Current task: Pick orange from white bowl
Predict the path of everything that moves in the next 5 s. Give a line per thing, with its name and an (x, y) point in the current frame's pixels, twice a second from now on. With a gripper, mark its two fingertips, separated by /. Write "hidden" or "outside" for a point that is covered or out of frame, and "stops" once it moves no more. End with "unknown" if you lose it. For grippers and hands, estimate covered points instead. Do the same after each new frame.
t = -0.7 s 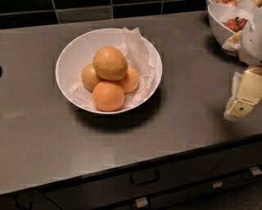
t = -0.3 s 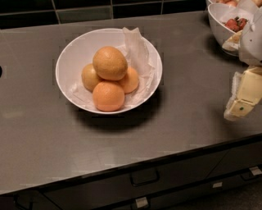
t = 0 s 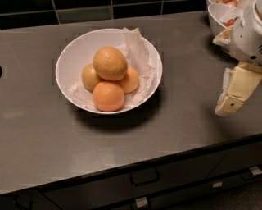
robot gripper with cream fingers: (219, 113)/(214, 42) (200, 102)/(192, 32) (189, 97)/(178, 28) (177, 95)/(166, 28) (157, 91)/(146, 27) (150, 90)/(138, 29) (142, 88)/(130, 27) (135, 86)/(124, 27) (129, 84)/(122, 34) (125, 85)/(118, 36) (121, 84)/(115, 39)

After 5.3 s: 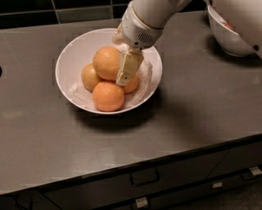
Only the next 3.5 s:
robot gripper with cream fingers: (120, 84)/(113, 41) (116, 84)/(110, 43) (112, 85)/(106, 44) (110, 86)/(104, 45) (110, 85)/(104, 46) (110, 85)/(104, 47) (109, 84)/(105, 48) (108, 82)/(105, 49)

